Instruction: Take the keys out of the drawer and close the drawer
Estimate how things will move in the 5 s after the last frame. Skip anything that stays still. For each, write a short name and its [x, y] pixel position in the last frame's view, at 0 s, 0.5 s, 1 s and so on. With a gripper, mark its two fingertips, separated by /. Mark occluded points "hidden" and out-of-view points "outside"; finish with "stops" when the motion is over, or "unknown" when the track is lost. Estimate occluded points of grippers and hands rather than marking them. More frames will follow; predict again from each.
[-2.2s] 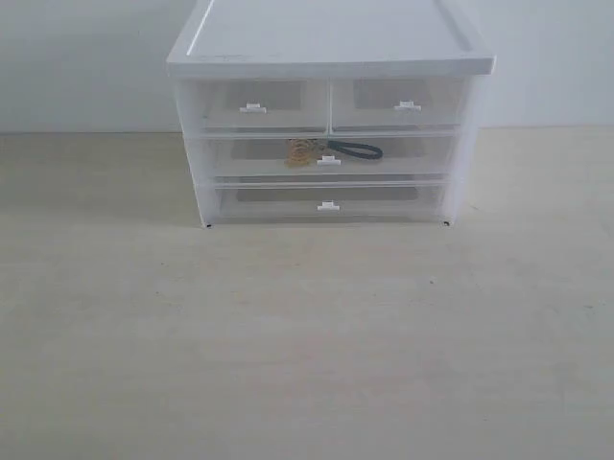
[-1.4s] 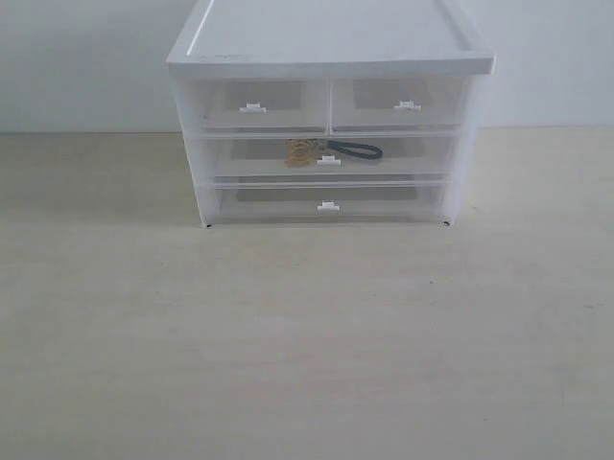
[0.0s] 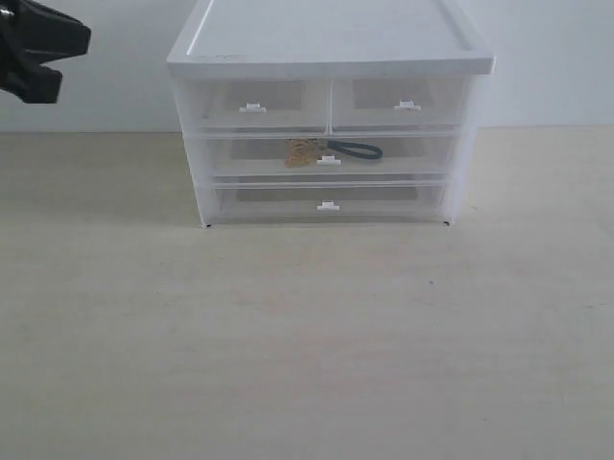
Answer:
robot's left gripper: [84, 38]/[87, 41] [174, 123]/[175, 125] [205, 94]/[207, 97] [218, 98]/[219, 101] [234, 92]/[235, 95] [257, 98]/[258, 101] stops
robot's right gripper: outside outside [489, 138]/[490, 138] [414, 148]/[414, 148] [370, 179]/[375, 194] [334, 133]/[340, 157] [334, 152]/[338, 177] [323, 142]/[327, 167] [324, 149]/[330, 174] [324, 150]/[331, 174] [328, 158]/[330, 165]

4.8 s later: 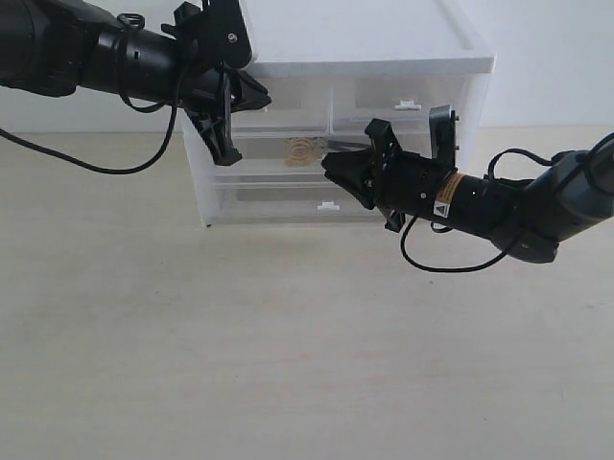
robot's right gripper: [327, 159]/[329, 166] [329, 162]/[330, 164] [329, 163]/[329, 164] [331, 159]/[331, 159] [325, 154]/[331, 181] [325, 153]/[331, 178] [322, 157]/[325, 166] [324, 157]/[324, 158] [322, 158]/[323, 159] [324, 164]/[324, 165] [322, 170]/[323, 171]

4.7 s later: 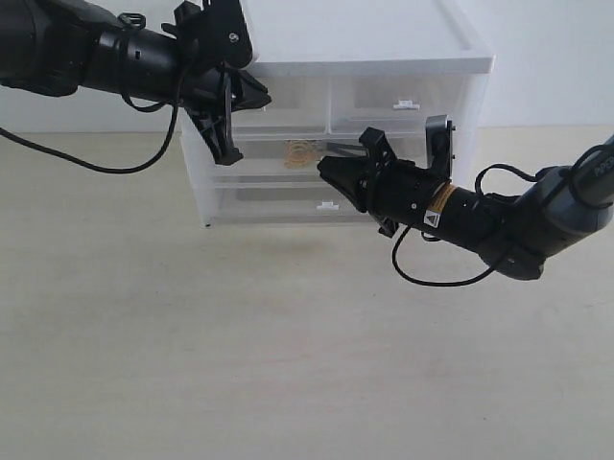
wide clear plastic drawer: [326, 157] [327, 162] [329, 169] [330, 174] stops
gold keychain with blue strap: [325, 152] [326, 159] [328, 169] [329, 175] stops
robot's right gripper: [323, 165]/[323, 166] [322, 173]/[322, 174] [327, 184]/[327, 185] [333, 207]/[333, 207] [328, 209]/[328, 209] [330, 171]/[356, 167] [341, 80]/[372, 75] [377, 44]/[415, 28] [370, 47]/[407, 30] [365, 46]/[403, 45] outside

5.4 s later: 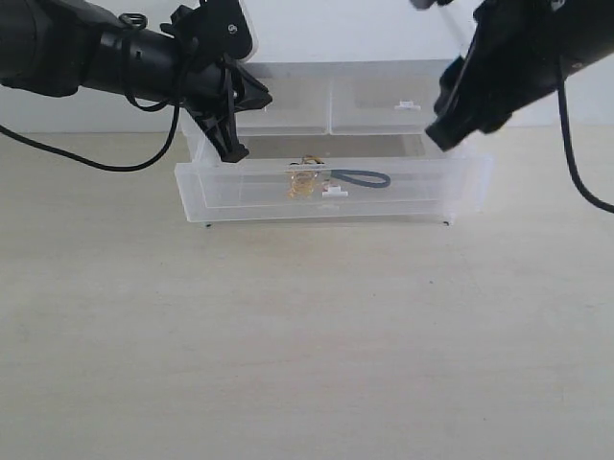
wide clear plastic drawer: [331, 177] [331, 177] [331, 177] [330, 176] [328, 172] [328, 176] [329, 181] [328, 191] stops
gold keychain with blue strap: [330, 178] [330, 178] [330, 178] [329, 177] [327, 173] [326, 181] [325, 191] [321, 208] stops
robot's right gripper: [440, 104]/[477, 67] [404, 167]/[423, 132] [373, 160]/[385, 125] [364, 176]/[373, 141] [354, 173]/[366, 130] [363, 161]/[365, 155] [365, 181]/[365, 177] [361, 202]/[362, 197] [360, 203]/[374, 168] [322, 134]/[350, 108] [296, 143]/[324, 121]

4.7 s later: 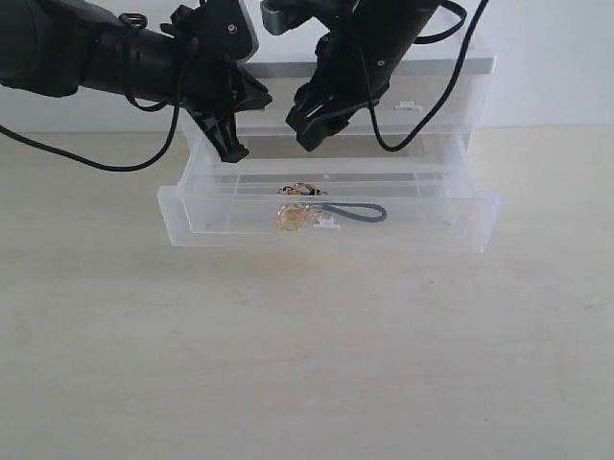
robot's right gripper: [305, 143]/[333, 120] [296, 142]/[323, 120] [299, 145]/[330, 125] [288, 172]/[319, 155] [290, 185]/[322, 169] [291, 185]/[324, 169] [296, 178]/[322, 164] [322, 197]/[342, 168] [347, 220]/[356, 184] [346, 224]/[353, 188] [351, 220]/[351, 215]

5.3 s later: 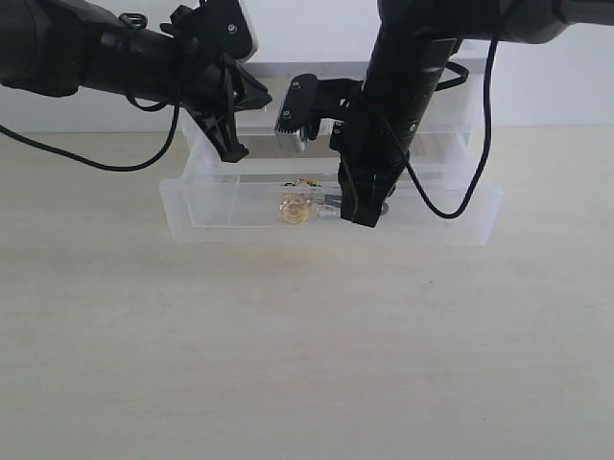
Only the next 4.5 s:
wide clear plastic drawer: [330, 187] [332, 192] [332, 195] [333, 201] stops
gold keychain with blue strap: [323, 203] [325, 210] [326, 215] [327, 223] stops
robot's left gripper: [260, 96]/[261, 99] [260, 96]/[261, 99] [260, 96]/[261, 99] [259, 94]/[260, 97] [259, 94]/[260, 97] [259, 94]/[260, 97] [259, 94]/[260, 97] [259, 94]/[261, 97] [223, 49]/[225, 52] outside
robot's right gripper: [353, 213]/[353, 209] [356, 224]/[356, 219] [355, 221]/[355, 216] [358, 238]/[358, 234] [351, 255]/[362, 220] [325, 178]/[347, 146] [299, 179]/[326, 152] [298, 179]/[321, 151] [291, 179]/[317, 153] [286, 162]/[321, 147]

